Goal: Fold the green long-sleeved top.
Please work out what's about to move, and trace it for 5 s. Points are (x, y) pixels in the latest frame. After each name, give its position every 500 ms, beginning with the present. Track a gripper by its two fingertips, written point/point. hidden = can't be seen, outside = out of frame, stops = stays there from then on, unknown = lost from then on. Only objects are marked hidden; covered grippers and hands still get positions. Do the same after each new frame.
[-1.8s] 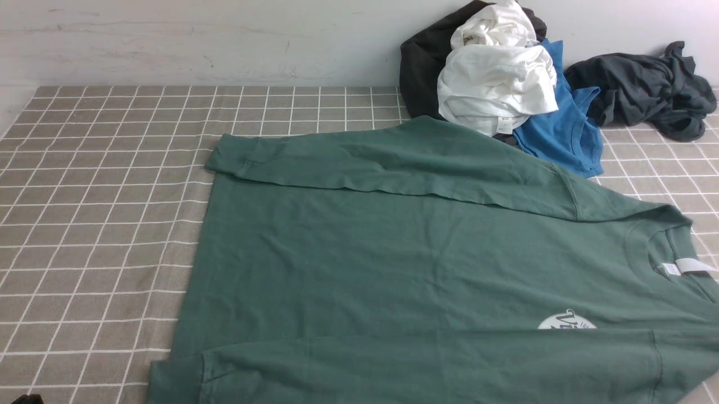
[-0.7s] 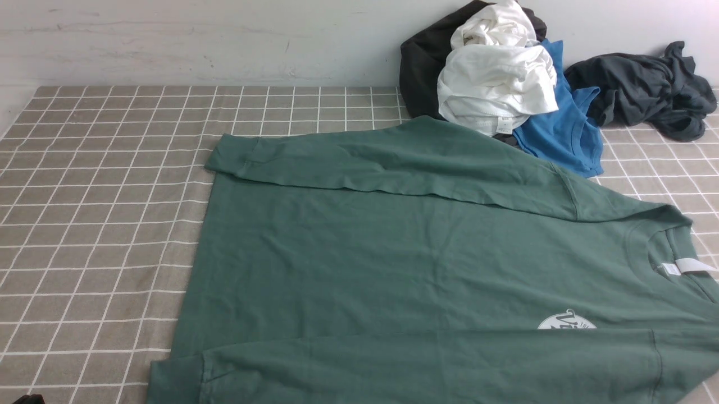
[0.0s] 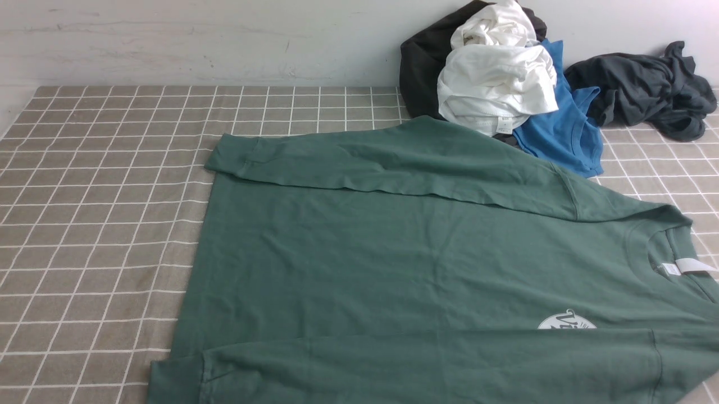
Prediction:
robot's left gripper: outside outside (90, 359)/(91, 359) (132, 394)/(166, 396) (158, 380)/(159, 380) (174, 292)/(174, 292) (178, 175)/(178, 175) (178, 157)/(206, 164) (193, 151)/(223, 152) (220, 162)/(224, 161) (192, 135)/(195, 136)
robot's right gripper: outside outside outside (619, 308)/(619, 308) (615, 295)/(615, 294) (615, 293)/(615, 293) (616, 291)/(616, 290) (613, 290)/(613, 290) (608, 287)/(608, 287) (598, 301)/(598, 301) (598, 307)/(599, 307)

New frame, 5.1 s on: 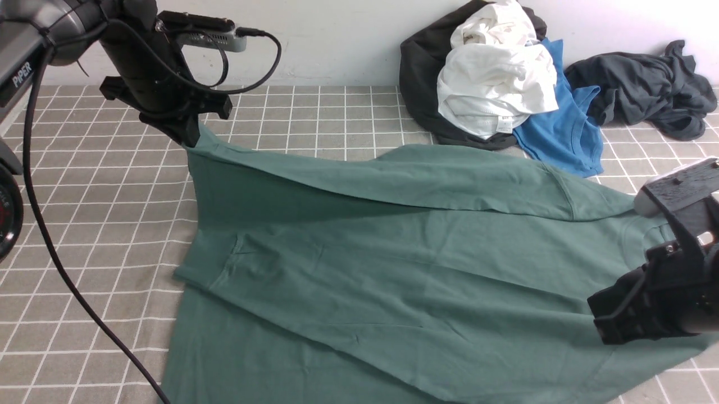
robot's left gripper: (189, 140)/(192, 141) (210, 130)/(218, 132) (196, 134)/(225, 139) (212, 155)/(213, 155) (180, 131)/(181, 132) (157, 246)/(158, 247) (170, 240)/(172, 240) (161, 262)/(163, 262) (174, 259)/(175, 260) (176, 254)/(178, 254) (179, 249)/(181, 250)
robot's right gripper: (598, 306)/(598, 306) (598, 302)/(598, 302) (598, 296)/(598, 296) (597, 296)/(598, 295) (598, 301)/(598, 301) (599, 299)/(600, 299) (596, 296)/(597, 296) (597, 279)/(603, 277) (556, 216)/(592, 208) (571, 235)/(575, 234) (567, 222)/(576, 221)

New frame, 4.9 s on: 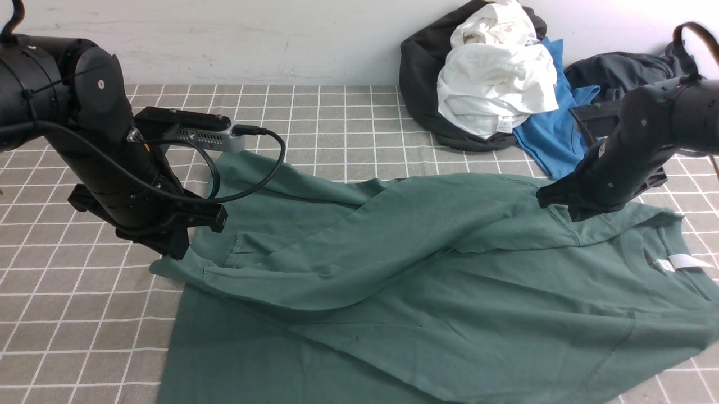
robot's left gripper: (179, 250)/(181, 250) (180, 249)/(182, 250) (172, 270)/(174, 270) (165, 247)/(196, 253) (287, 196)/(287, 196) (364, 179)/(364, 179) (277, 112)/(277, 112) (149, 102)/(149, 102) outside outside outside
robot's right gripper: (576, 216)/(578, 216) (560, 238)/(574, 235) (594, 229)/(595, 229) (600, 232)/(603, 230) (582, 162)/(597, 158) (540, 223)/(540, 223) (558, 190)/(558, 190) (594, 288)/(594, 288) (524, 299)/(524, 299) stops

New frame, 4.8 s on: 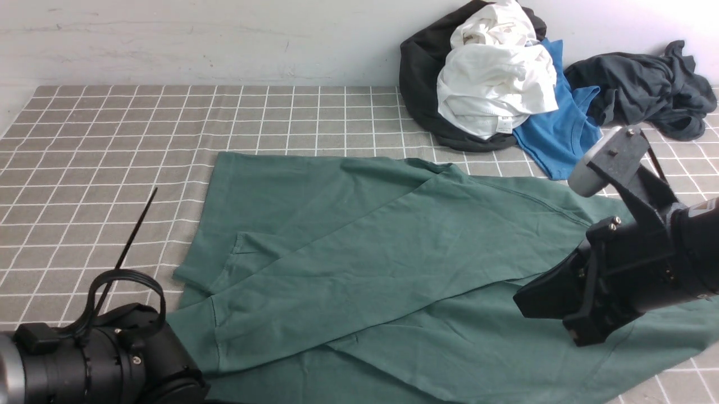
green long-sleeved top: (421, 291) (411, 294) (401, 298) (396, 294) (391, 279) (382, 235) (382, 231) stops
robot's left gripper: outside outside (106, 397)/(107, 399) (131, 394)/(131, 395) (103, 346)/(104, 347) (139, 163)/(141, 164) (184, 140)/(202, 146) (149, 90)/(168, 95) (210, 163)/(210, 163) (165, 107)/(165, 107) (105, 305)/(105, 305)
robot's right gripper: (522, 301)/(522, 301) (541, 271)/(541, 271) (599, 383)/(602, 369) outside/(620, 387) (627, 349)/(628, 347) (571, 193)/(572, 192) (548, 200)/(559, 193) (469, 185)/(473, 182) (424, 186)/(424, 186) (568, 120)/(579, 118) (657, 246)/(691, 246)

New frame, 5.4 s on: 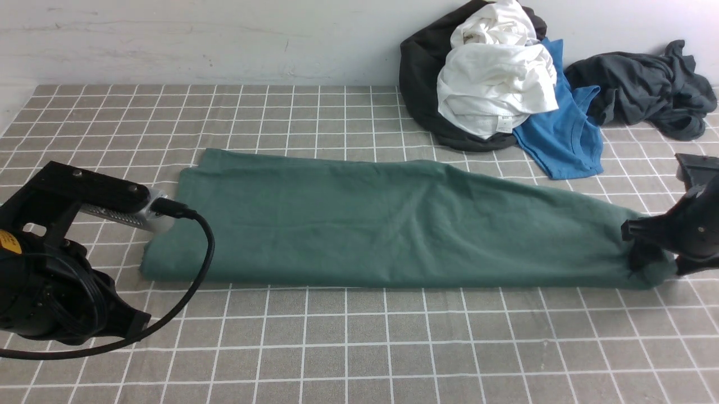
green long-sleeved top: (384, 227) (460, 224) (465, 221) (412, 233) stops
robot's left gripper: (118, 317)/(118, 317) (106, 296)/(106, 296) (97, 279)/(97, 279) (97, 280)/(97, 280) (111, 279)/(111, 279) (41, 235)/(41, 235) (33, 290)/(33, 290) (42, 305)/(42, 305) (42, 305)/(42, 305) (44, 308)/(44, 308) (47, 314)/(47, 314)
robot's right gripper: (632, 269)/(673, 273) outside (531, 88)/(533, 87) (317, 175)/(332, 169) (328, 182)/(342, 175) (275, 201)/(275, 201) outside outside (642, 353)/(642, 353) outside outside

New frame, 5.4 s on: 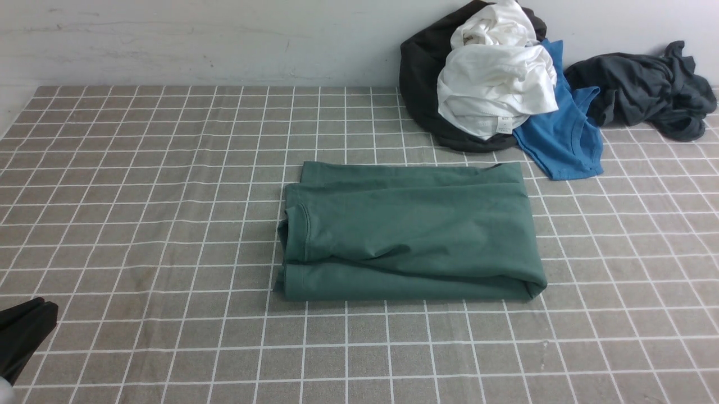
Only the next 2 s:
robot's left gripper: (47, 314)/(47, 314) (36, 336)/(36, 336) outside outside outside

